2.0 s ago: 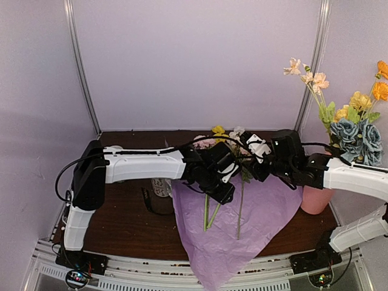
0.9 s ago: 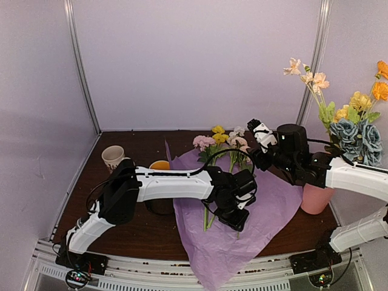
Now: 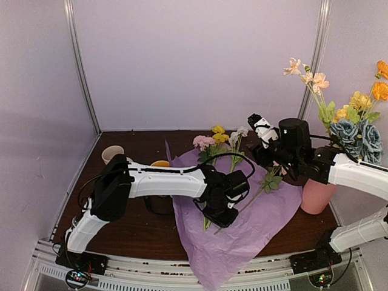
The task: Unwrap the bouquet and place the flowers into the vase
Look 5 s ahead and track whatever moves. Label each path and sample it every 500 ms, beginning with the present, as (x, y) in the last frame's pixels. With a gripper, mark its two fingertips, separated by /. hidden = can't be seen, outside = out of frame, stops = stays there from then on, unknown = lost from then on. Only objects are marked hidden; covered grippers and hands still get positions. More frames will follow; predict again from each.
peach rose stem: (266, 187) (239, 157) (242, 162) (244, 161) (245, 162) (246, 163) (236, 149) (226, 136) (229, 119) (234, 103) (229, 100)
robot's left gripper: (224, 225)/(224, 225) (214, 185)/(214, 185) (216, 187)/(226, 192) (207, 199)/(212, 204) (207, 203)/(212, 208) (210, 205)/(210, 205) (205, 190)/(205, 190) (202, 180)/(202, 180) (212, 178)/(212, 178) (211, 176)/(218, 180) (221, 172)/(230, 178)
robot's right gripper: (248, 146)/(261, 135) (246, 114)/(259, 104) (245, 152)/(256, 142) (258, 146)/(270, 137) (258, 146)/(270, 137) (259, 145)/(270, 137) (252, 131)/(264, 124) (234, 144)/(246, 142) (220, 135)/(232, 136) (223, 130)/(224, 131) (224, 130)/(225, 130)

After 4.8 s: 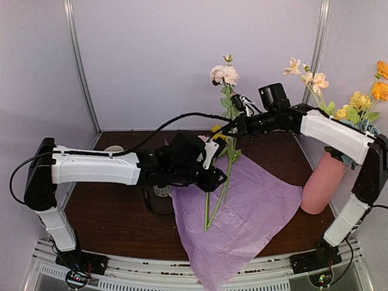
peach rose stem: (228, 102) (230, 97) (236, 94) (235, 91) (253, 57) (308, 24) (326, 33) (343, 43) (348, 43) (356, 43) (365, 49)
robot's left gripper: (216, 172)/(225, 178) (230, 175)/(231, 175) (230, 177)/(230, 178) (226, 176)/(231, 179) (216, 181)/(228, 189) (218, 180)/(230, 188) (220, 187)/(230, 194) (221, 187)/(231, 195) (221, 189)/(231, 197) (222, 193)/(232, 201) (223, 196)/(233, 204)
robot's right gripper: (224, 132)/(225, 133) (224, 130)/(224, 130) (226, 113)/(232, 114) (231, 113)/(232, 113) (248, 80)/(248, 80) (306, 17)/(306, 17) (351, 9)/(352, 9) (338, 62)/(339, 62) (342, 66)/(343, 66) (348, 69)/(348, 68) (359, 73)/(360, 72)

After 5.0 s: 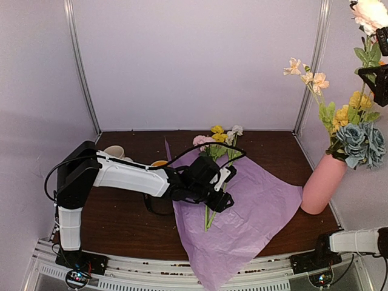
peach rose stem: (367, 49) (341, 57) (331, 65) (321, 73) (324, 74) (326, 76) (329, 78) (325, 98) (329, 103) (332, 105) (334, 105)
robot's right gripper: (359, 72)/(360, 71) (336, 86)/(337, 86) (328, 99)/(329, 99) (333, 86)/(335, 86) (320, 86)/(329, 83) (319, 84)/(322, 84) (330, 94)/(331, 93) (325, 116)/(326, 115) (328, 122)/(330, 122) (328, 125)/(329, 125) (327, 130)/(337, 126)

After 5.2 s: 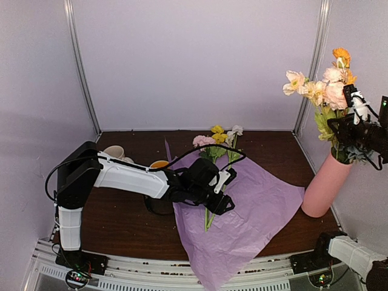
peach rose stem: (336, 104) (335, 105) (338, 107) (341, 109) (343, 109) (343, 108) (343, 108) (343, 108) (343, 108) (343, 106) (342, 104)
robot's left gripper: (224, 200)/(234, 207) (224, 200)/(234, 207) (224, 200)/(234, 207) (219, 198)/(229, 206) (217, 178)/(228, 185) (214, 177)/(226, 184) (213, 173)/(225, 179) (208, 176)/(220, 181) (205, 182)/(213, 184) (203, 172)/(210, 172) (209, 174)/(212, 174)
robot's right gripper: (328, 121)/(337, 118) (333, 115)/(335, 114) (332, 118)/(336, 117) (330, 121)/(344, 113) (350, 120)/(368, 108) (374, 79)/(381, 60) (306, 60)/(303, 47) (229, 181)/(229, 155) (247, 197)/(251, 173) (249, 186)/(255, 164) (250, 184)/(257, 163)

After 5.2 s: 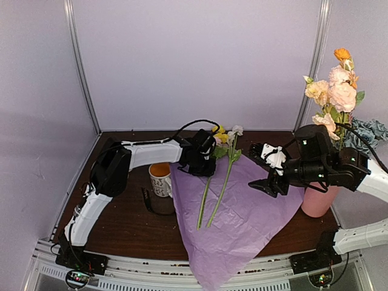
pink rose stem: (209, 165) (212, 153) (211, 131) (211, 115) (210, 107) (210, 102) (220, 81) (257, 22) (280, 22) (301, 30) (325, 45)
robot's left gripper: (210, 174)/(211, 174) (211, 165)/(212, 165) (212, 153)/(213, 153) (208, 143)/(208, 143) (206, 142)/(207, 142) (211, 143)/(211, 144) (208, 144)/(216, 149) (213, 164)/(222, 170) (222, 169)/(230, 175) (223, 170)/(232, 176) (223, 176)/(232, 182)
robot's right gripper: (250, 184)/(257, 163) (250, 185)/(256, 164) (245, 164)/(254, 145) (224, 123)/(236, 111) (210, 118)/(221, 110) (203, 124)/(212, 119) (204, 120)/(205, 120) (247, 29)/(248, 28) outside (293, 41)/(294, 41) (293, 91)/(293, 90)

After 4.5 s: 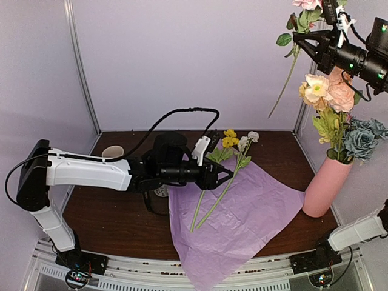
peach rose stem: (340, 104) (340, 105) (340, 105) (339, 105) (339, 105) (339, 105) (339, 105) (338, 105) (333, 102) stops
pink rose stem: (299, 29) (324, 44) (348, 59) (370, 63) (374, 62) (375, 63) (363, 76) (351, 90) (341, 110) (339, 123) (337, 130)
robot's left gripper: (224, 169)/(232, 175) (223, 176)/(232, 182) (228, 179)/(236, 184) (229, 181)/(237, 187) (230, 183)/(237, 188) (228, 186)/(235, 192) stops
robot's right gripper: (294, 37)/(295, 36) (289, 88)/(289, 87) (334, 106)/(334, 104) (368, 87)/(369, 86) (378, 79)/(379, 78) (366, 81)/(367, 80) (344, 105)/(345, 104) (346, 117)/(347, 116) (339, 133)/(340, 132) (338, 145)/(339, 145) (336, 152)/(338, 151)

